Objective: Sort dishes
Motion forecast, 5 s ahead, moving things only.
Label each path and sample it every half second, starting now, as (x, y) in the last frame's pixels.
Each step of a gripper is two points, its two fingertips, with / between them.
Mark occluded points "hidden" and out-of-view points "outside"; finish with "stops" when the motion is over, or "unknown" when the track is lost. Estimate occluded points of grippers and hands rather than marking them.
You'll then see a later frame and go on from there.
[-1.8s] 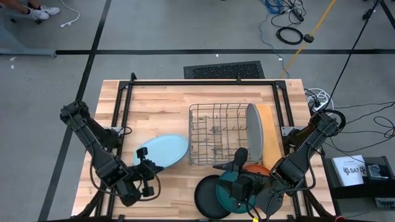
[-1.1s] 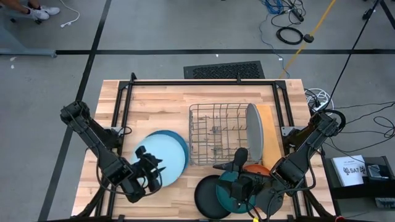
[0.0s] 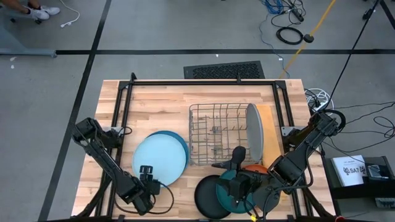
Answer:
light blue plate: (159, 161) (161, 157) (157, 157) (157, 156) (158, 156) (158, 155) (156, 149) (157, 148) (159, 150) (163, 151) (164, 153)
dark blue plate: (163, 155) (162, 156) hidden hidden hidden (159, 155) (157, 149) (157, 148) hidden hidden hidden
robot's left gripper: (152, 181)/(150, 190) (152, 180)/(151, 182) (154, 182)/(154, 182) (166, 169)/(166, 169) (168, 167)/(170, 170) (159, 168)/(161, 177) (154, 165)/(156, 174) (146, 164)/(145, 173) (145, 171)/(145, 172) (162, 175)/(162, 175) (174, 174)/(174, 175)

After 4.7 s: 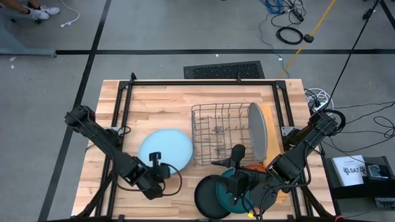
light blue plate: (165, 152) (164, 154) (163, 157) (163, 157) (163, 157) (156, 156) (162, 155) (166, 142) (193, 119) (219, 120) (230, 126)
robot's left gripper: (169, 174)/(169, 174) (169, 176)/(169, 176) (152, 180)/(150, 190) (150, 176)/(148, 184) (150, 179)/(150, 180) (149, 181)/(149, 181) (155, 176)/(155, 176) (152, 164)/(152, 164) (173, 150)/(173, 150) (211, 149)/(211, 149) (230, 151)/(230, 151)
robot's right gripper: (210, 175)/(211, 163) (210, 175)/(211, 163) (210, 175)/(211, 163) (210, 175)/(211, 163) (210, 175)/(211, 163) (210, 175)/(211, 163) (210, 175)/(211, 163) (210, 175)/(211, 163) (228, 156)/(235, 147) (239, 169)/(246, 158) (247, 178)/(253, 167)

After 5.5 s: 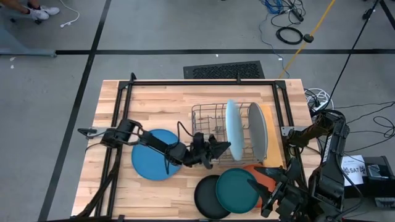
light blue plate: (235, 130) (237, 129) (240, 127) (244, 130) (245, 132) (247, 132) (251, 133) (253, 133) (253, 131) stops
wire dish rack: (227, 134) (228, 133) (229, 132) (229, 132) (229, 132) (231, 131) (234, 131) (236, 129) (238, 128) (240, 126) (242, 125)
gray plate: (258, 132) (259, 132) (259, 131) (259, 131) (260, 131) (262, 131) (264, 130) (266, 129) (268, 129) (271, 128) (272, 128)
robot's left gripper: (231, 143)/(231, 143) (236, 144)/(236, 144) (237, 140)/(237, 140) (243, 144)/(243, 144) (244, 146)/(244, 146) (245, 146)/(245, 147) (248, 147)/(248, 151) (260, 152)/(259, 156) (260, 149)/(259, 153) (259, 147)/(259, 150) (261, 143)/(261, 147)

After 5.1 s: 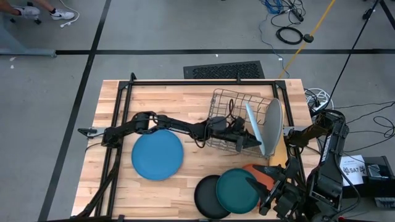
light blue plate: (255, 129) (258, 126) (256, 128) (256, 129) (255, 130) (253, 133) (251, 134) (250, 136) stops
wire dish rack: (242, 125) (242, 125) (241, 124) (241, 124) (240, 125) (238, 127) (236, 127) stops
gray plate: (273, 128) (273, 128) (272, 130) (272, 131) (271, 131) (269, 130) (268, 132) stops
robot's left gripper: (260, 142)/(261, 145) (261, 143)/(261, 144) (260, 146)/(260, 146) (259, 147)/(259, 147) (259, 147)/(258, 152) (254, 146)/(252, 150) (248, 139)/(245, 142) (248, 138)/(242, 142) (249, 137)/(242, 143) (251, 135)/(249, 144) (250, 129)/(251, 136)

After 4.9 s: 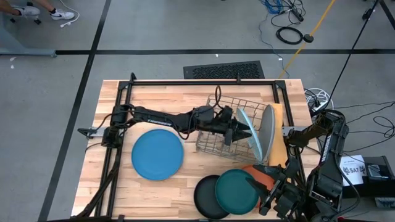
light blue plate: (249, 134) (246, 134) (246, 133) (248, 132) (247, 128) (248, 120) (256, 126) (261, 132) (259, 131) stops
robot's left gripper: (250, 129)/(251, 137) (247, 128)/(250, 134) (245, 121)/(250, 126) (245, 117)/(249, 120) (249, 122)/(249, 122) (253, 134)/(253, 134) (252, 141)/(252, 141) (257, 145)/(257, 145) stops

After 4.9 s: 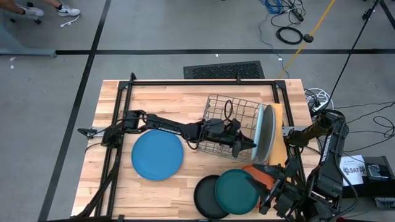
robot's left gripper: (255, 144)/(256, 146) (256, 145)/(256, 150) (259, 148)/(258, 154) (259, 150)/(257, 157) (261, 152)/(258, 163) (259, 143)/(258, 154) (259, 129)/(261, 138) (258, 111)/(261, 118) (256, 107)/(260, 111) (258, 125)/(257, 133) (222, 108)/(226, 123)

